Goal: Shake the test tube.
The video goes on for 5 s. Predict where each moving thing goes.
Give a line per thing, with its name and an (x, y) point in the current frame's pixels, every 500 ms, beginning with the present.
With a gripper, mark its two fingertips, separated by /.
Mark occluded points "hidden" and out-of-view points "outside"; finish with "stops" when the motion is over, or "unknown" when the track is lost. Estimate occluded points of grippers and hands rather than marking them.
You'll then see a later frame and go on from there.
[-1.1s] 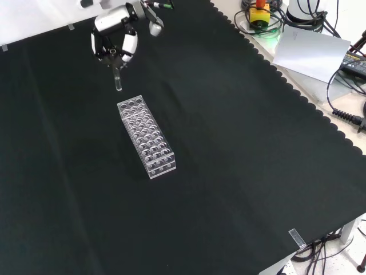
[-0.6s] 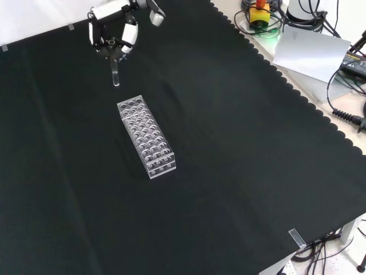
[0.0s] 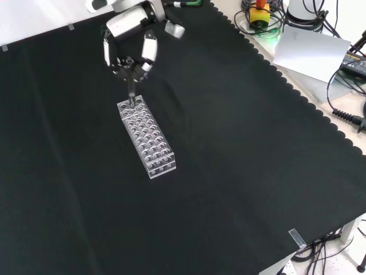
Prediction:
clear test tube: (131, 84) (135, 79) (121, 48) (116, 32) (121, 57) (134, 86) (131, 79) (117, 46) (115, 40) (126, 71) (141, 96)
robot gripper: (126, 76)/(134, 75) (130, 71)/(139, 71) (116, 41)/(124, 40) (111, 25)/(119, 24) (116, 50)/(124, 49) (129, 80)/(137, 79) (126, 72)/(134, 70) (113, 40)/(121, 38) (110, 33)/(118, 32) (121, 64)/(129, 62) (136, 89)/(144, 88)

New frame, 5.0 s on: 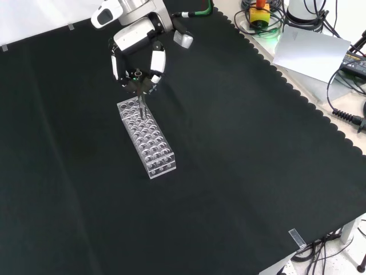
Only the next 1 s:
clear test tube: (141, 96) (132, 83) (117, 56)
robot gripper: (136, 89)/(144, 88) (127, 77)/(136, 76) (112, 50)/(120, 49)

